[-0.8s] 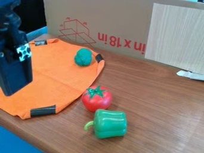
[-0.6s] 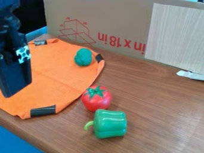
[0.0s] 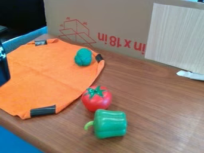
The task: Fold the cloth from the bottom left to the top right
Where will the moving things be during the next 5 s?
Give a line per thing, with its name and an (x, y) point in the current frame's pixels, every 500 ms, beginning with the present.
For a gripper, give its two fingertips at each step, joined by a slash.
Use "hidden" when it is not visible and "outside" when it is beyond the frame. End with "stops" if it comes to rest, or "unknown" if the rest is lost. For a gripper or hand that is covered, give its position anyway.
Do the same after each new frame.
orange cloth: (43, 76) (43, 76) (43, 76) (43, 76) (43, 76) (42, 76) (42, 76) (41, 77) (40, 77) (46, 77) (51, 77)
green toy broccoli: (84, 57) (84, 57) (84, 57) (84, 57) (83, 57) (83, 57) (83, 57) (81, 58) (79, 58) stops
black robot gripper: outside outside outside outside outside outside outside outside outside (9, 59)/(15, 60) (29, 53)/(36, 54)

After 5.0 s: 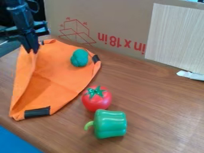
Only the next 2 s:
orange cloth: (51, 77) (57, 76) (63, 74) (65, 75) (66, 75)
black robot gripper: (29, 53)/(36, 54) (54, 52)/(61, 53) (80, 51)/(86, 52) (79, 56)/(93, 60) (78, 59)/(96, 65)

